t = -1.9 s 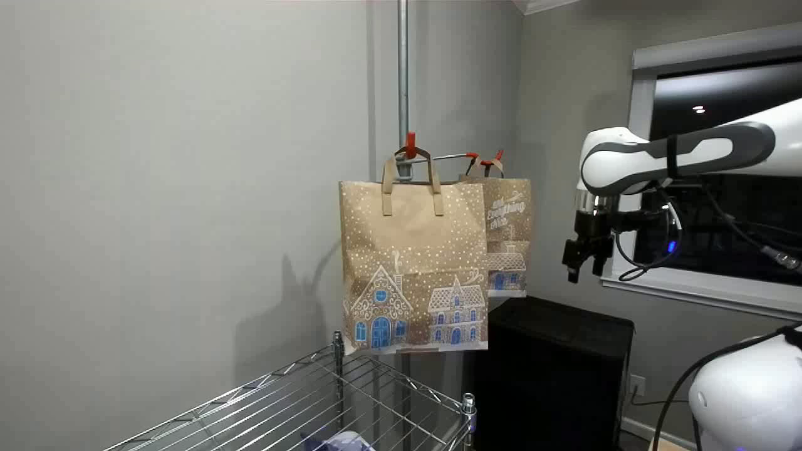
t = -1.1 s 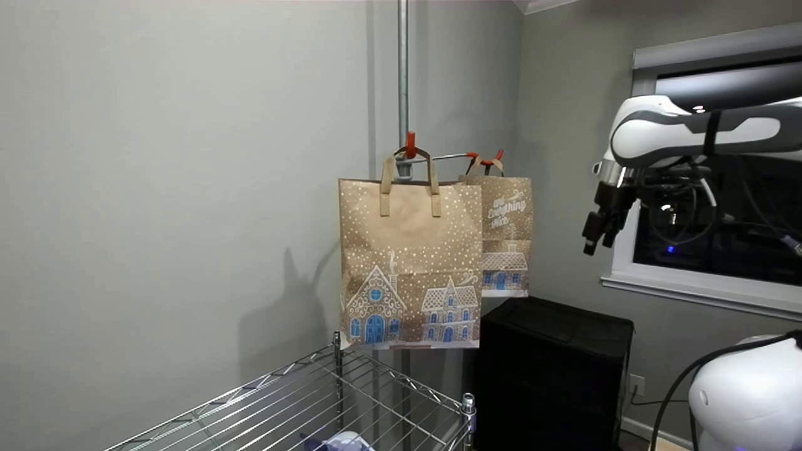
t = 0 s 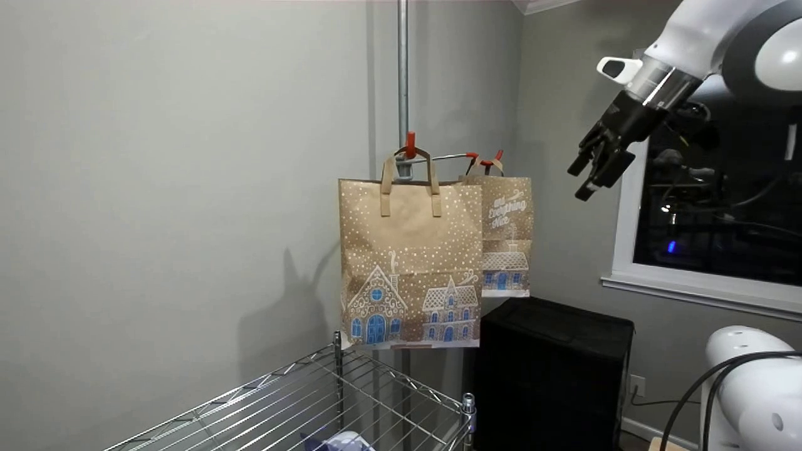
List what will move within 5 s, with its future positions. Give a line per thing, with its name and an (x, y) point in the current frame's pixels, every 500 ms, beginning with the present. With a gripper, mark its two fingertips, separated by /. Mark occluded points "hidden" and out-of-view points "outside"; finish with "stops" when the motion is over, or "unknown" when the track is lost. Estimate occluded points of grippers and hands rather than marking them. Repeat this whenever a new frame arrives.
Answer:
gripper: (573, 173)/(580, 196) (560, 158)/(570, 181) (558, 157)/(567, 180) (528, 150)/(536, 171) (487, 130)/(491, 149) (451, 126)/(457, 141) (450, 131)/(461, 144) (438, 145)/(452, 155) (427, 155)/(440, 166) (421, 144)/(431, 157) (420, 152)/(429, 165)

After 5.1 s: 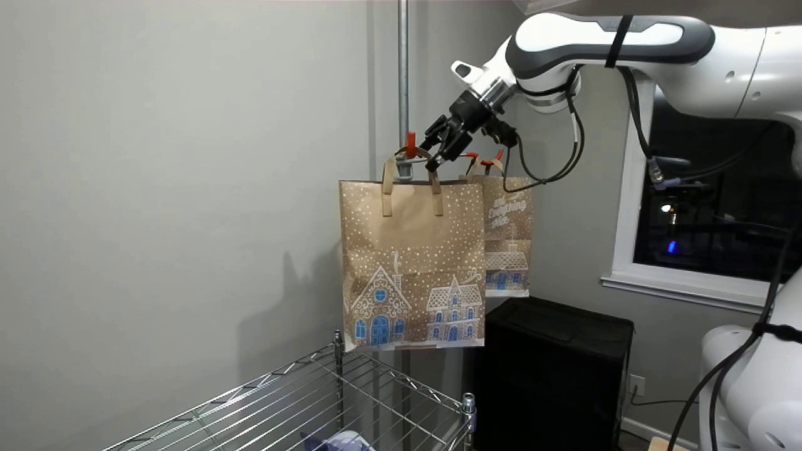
brown paper bag with house print: (412, 261) (407, 264) (410, 255) (429, 241) (439, 224) (444, 221) (444, 224) (444, 230) (440, 249) (428, 256) (418, 271)
gripper: (419, 157)/(428, 170) (413, 176)/(421, 187) (419, 172)/(422, 176) (425, 164)/(426, 165) (430, 136)/(431, 137) (426, 126)/(427, 127) (422, 131)/(423, 132) (423, 128)/(424, 129) (424, 151)/(425, 151) (416, 150)/(417, 151) (394, 149)/(394, 150)

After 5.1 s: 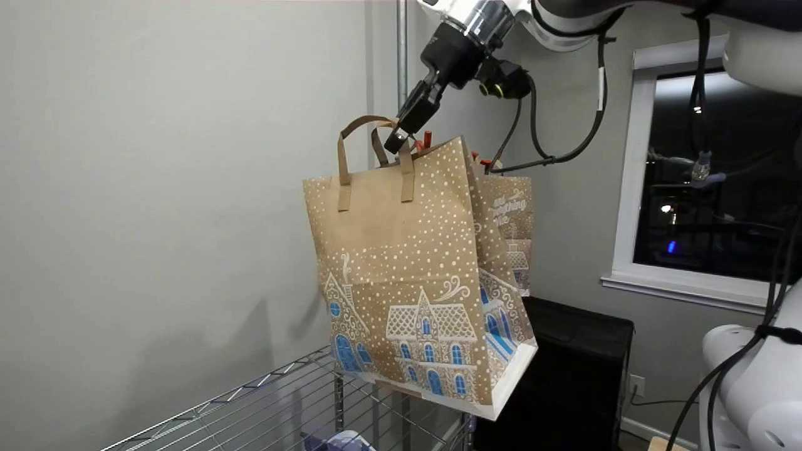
brown paper bag with house print: (417, 274) (400, 291) (343, 313) (274, 339) (231, 361) (223, 379) (220, 386) (223, 387) stops
gripper: (390, 150)/(390, 151) (356, 152)/(355, 154) (309, 158)/(307, 160) (247, 163)/(245, 164) (198, 176)/(196, 177) (187, 210)/(185, 212) (185, 219)/(182, 222) (204, 214)/(178, 232) (275, 198)/(247, 230) (339, 143)/(325, 166) (433, 108)/(432, 126)

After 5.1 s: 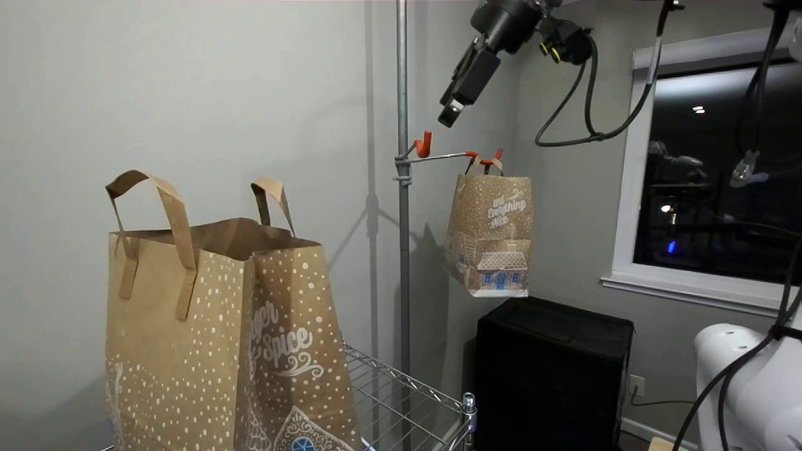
gripper: (446, 106)/(444, 123) (518, 119)/(513, 133) (540, 137)/(530, 149) (534, 144)/(519, 154) (523, 150)/(503, 155) (508, 154)/(483, 154) (504, 148)/(477, 148) (504, 147)/(477, 148) (500, 158)/(472, 157) (496, 154)/(468, 153) (499, 149)/(471, 149)

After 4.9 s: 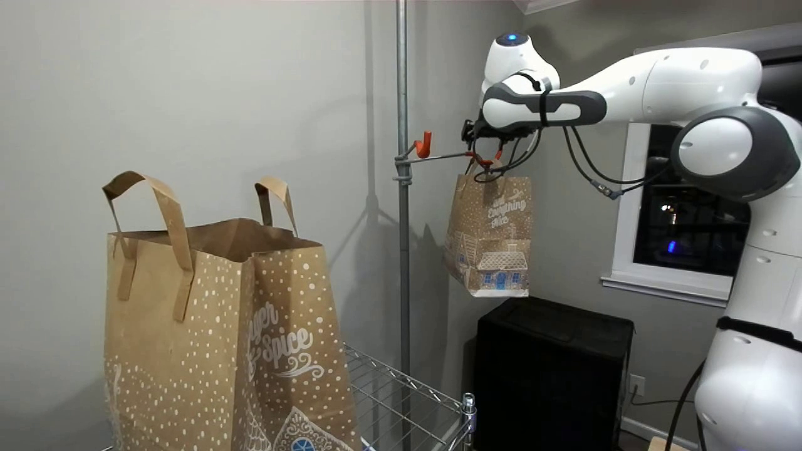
gripper: (499, 148)/(471, 148) (501, 155)/(473, 157) (502, 164)/(474, 167) (512, 157)/(484, 161) (512, 160)/(485, 165) (513, 163)/(486, 171) (513, 160)/(487, 170) (505, 159)/(483, 172) (505, 155)/(485, 171) (509, 147)/(493, 166) (507, 149)/(499, 160)

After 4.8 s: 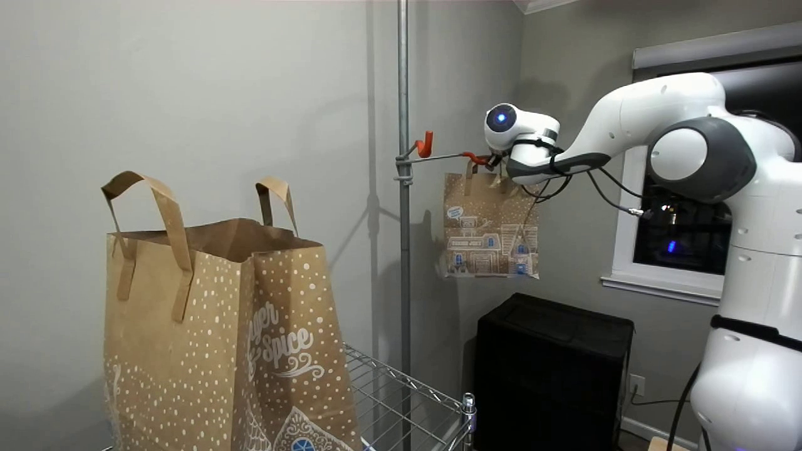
brown paper bag with house print: (491, 224) (495, 218) (497, 211) (497, 206) (502, 196) (518, 182) (533, 175) (542, 182) (554, 202) (550, 220) (538, 227)
gripper: (508, 147)/(497, 162) (505, 150)/(502, 154) (508, 143)/(507, 144) (511, 138)/(509, 139) (513, 131)/(512, 132) (530, 104)/(529, 105) (539, 101)/(537, 102) (562, 100)/(560, 101) (576, 134)/(575, 135) (566, 151)/(564, 152) (561, 158)/(559, 159)

